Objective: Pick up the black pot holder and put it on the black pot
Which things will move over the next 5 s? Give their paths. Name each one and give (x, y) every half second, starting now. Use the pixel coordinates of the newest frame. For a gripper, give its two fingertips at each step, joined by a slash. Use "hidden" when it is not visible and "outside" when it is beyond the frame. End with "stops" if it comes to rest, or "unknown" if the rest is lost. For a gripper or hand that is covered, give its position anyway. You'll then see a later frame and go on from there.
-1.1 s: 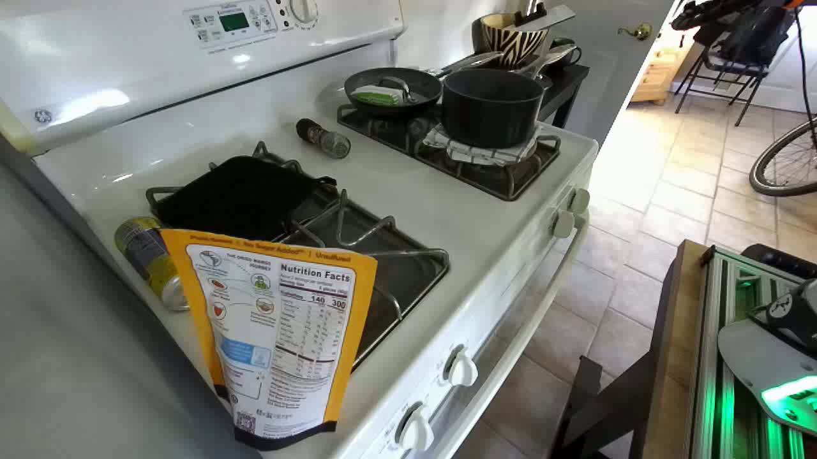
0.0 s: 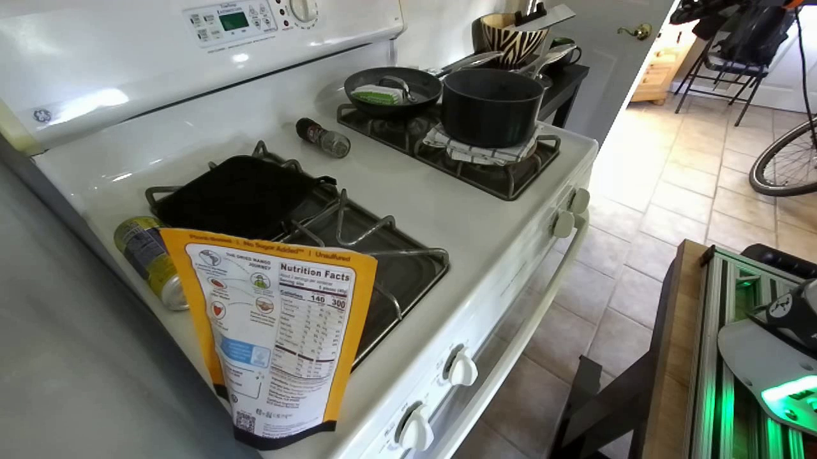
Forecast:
robot gripper: outside outside outside outside outside outside (270, 118)/(322, 122) (272, 155)/(325, 161) (265, 167)/(318, 176) (259, 173)/(293, 180) (265, 166)/(274, 169)

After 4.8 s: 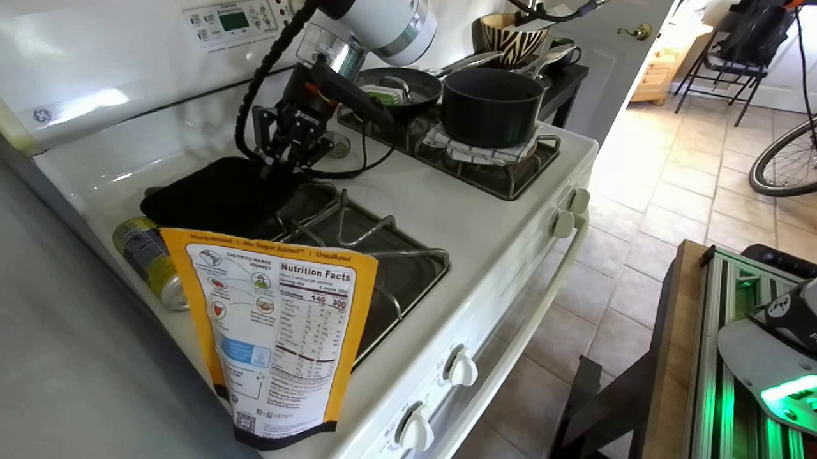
black pot holder: (222, 199) (228, 185) (296, 126) (388, 91) (426, 63) (438, 43) (470, 63) (490, 52) (490, 60) (488, 75) (493, 73)
robot gripper: (264, 176)/(273, 179) (269, 148)/(278, 151) (303, 74)/(311, 77) (398, 39)/(407, 41) outside outside (503, 16)/(512, 20) (529, 17)/(538, 21) (529, 39)/(538, 43) (526, 59)/(537, 63) (529, 55)/(544, 60)

